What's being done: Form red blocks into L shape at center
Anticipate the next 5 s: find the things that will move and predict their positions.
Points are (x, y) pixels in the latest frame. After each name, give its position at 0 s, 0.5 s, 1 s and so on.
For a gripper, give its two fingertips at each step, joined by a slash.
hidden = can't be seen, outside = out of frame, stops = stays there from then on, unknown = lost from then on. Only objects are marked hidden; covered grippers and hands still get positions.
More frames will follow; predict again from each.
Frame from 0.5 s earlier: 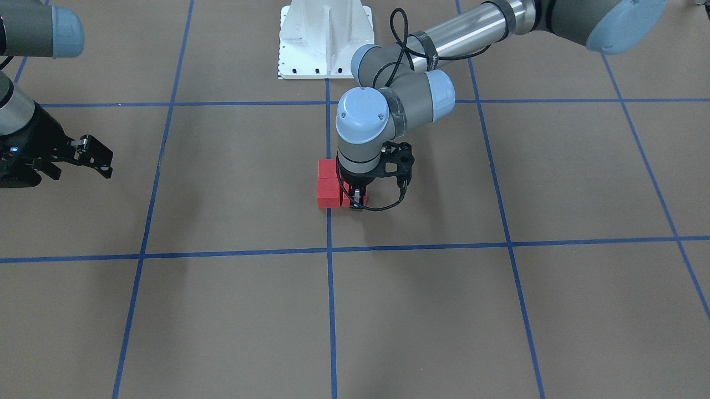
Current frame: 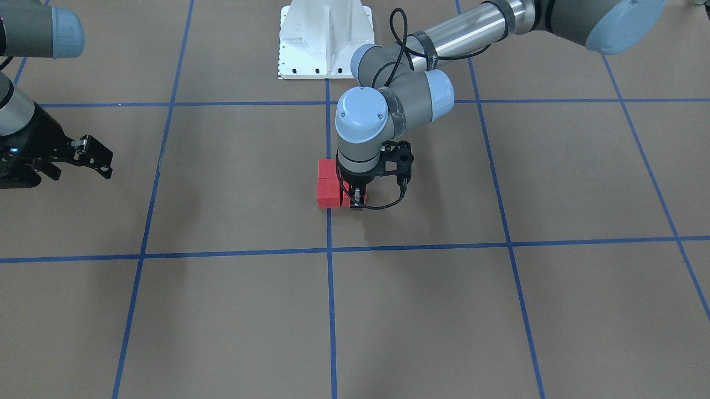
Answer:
robot's left gripper: (356, 186)/(355, 206) (355, 185)/(355, 205) (355, 185)/(354, 205) (355, 176)/(354, 210) (355, 175)/(353, 210) (375, 153)/(370, 187) (452, 109)/(432, 136) (544, 107)/(511, 121) (633, 117)/(594, 119) (687, 123)/(646, 123) (691, 123)/(651, 123)
robot's right gripper: (109, 175)/(61, 177) (109, 175)/(61, 177) (109, 175)/(61, 177) (109, 175)/(61, 177) (109, 175)/(61, 177) (109, 175)/(61, 177) (108, 176)/(60, 177) (104, 176)/(56, 177) (62, 176)/(13, 179) outside outside

